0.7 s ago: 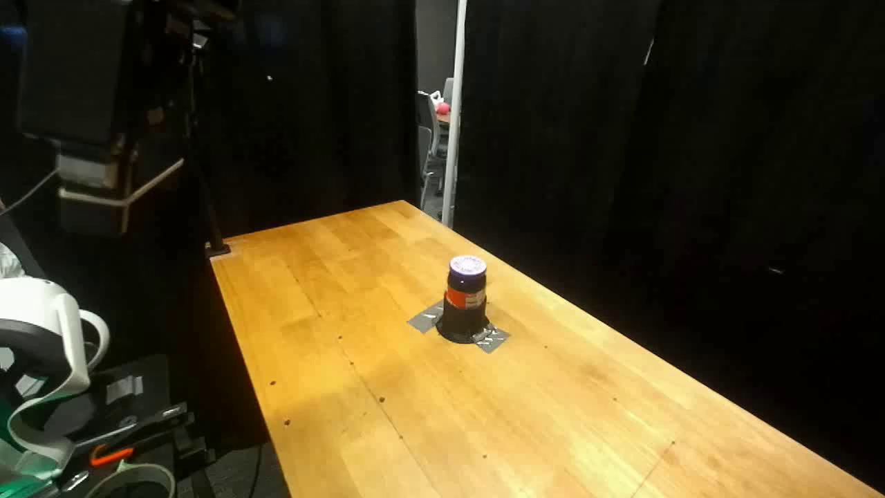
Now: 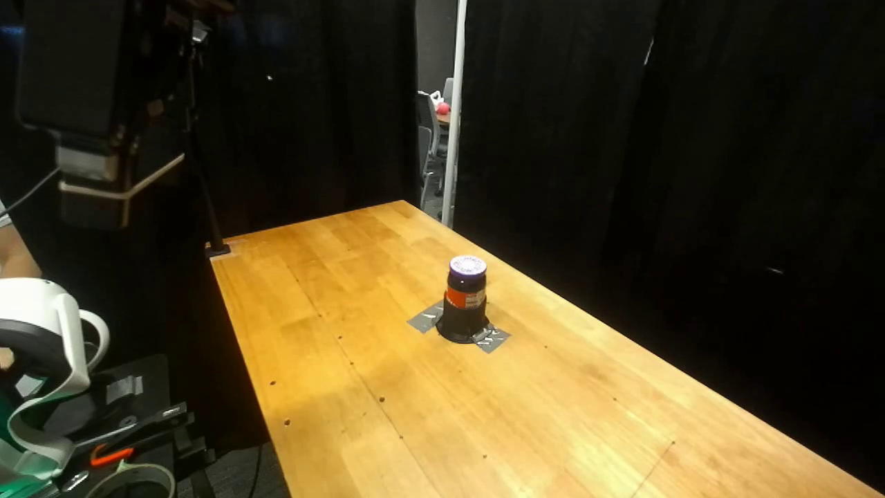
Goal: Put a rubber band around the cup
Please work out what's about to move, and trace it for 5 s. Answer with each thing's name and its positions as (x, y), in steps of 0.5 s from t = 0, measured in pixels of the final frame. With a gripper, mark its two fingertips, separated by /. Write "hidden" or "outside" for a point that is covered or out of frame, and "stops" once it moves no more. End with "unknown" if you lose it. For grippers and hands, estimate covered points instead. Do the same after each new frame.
thin beige rubber band: (124, 177) (181, 178) (238, 180) (297, 181) (387, 180) (445, 208) (482, 241) (485, 264) (483, 275) (470, 276) (460, 278)
gripper: (98, 226)/(158, 185) (98, 226)/(158, 185) (109, 228)/(165, 188) (300, 205)/(301, 184) (403, 201)/(383, 186) (461, 226)/(437, 208) (502, 266)/(481, 243) (496, 284)/(478, 258) (489, 295)/(473, 268) (463, 295)/(450, 269) (443, 299)/(432, 272)

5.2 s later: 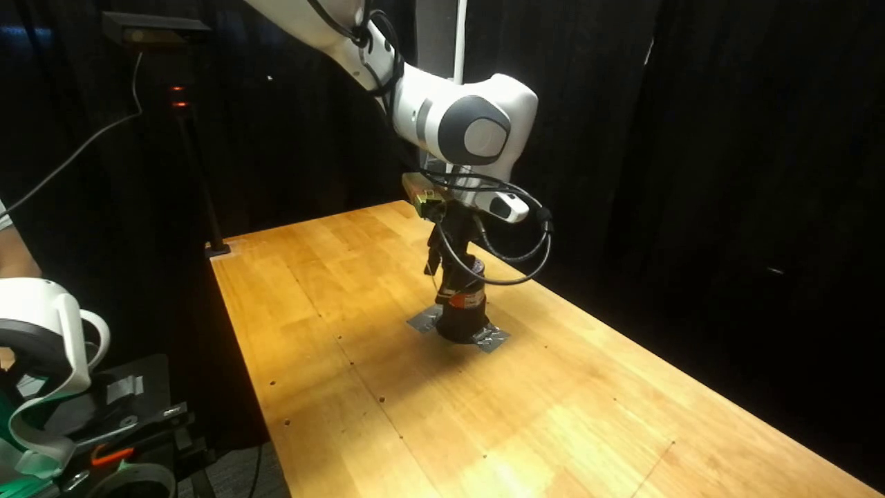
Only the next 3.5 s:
gripper: (440, 303)/(429, 275) (433, 303)/(428, 289) (425, 300)/(424, 297) (420, 291)/(419, 287) (407, 272)/(405, 267) (401, 281)/(399, 276) (402, 277)/(400, 273) (414, 263)/(412, 259)

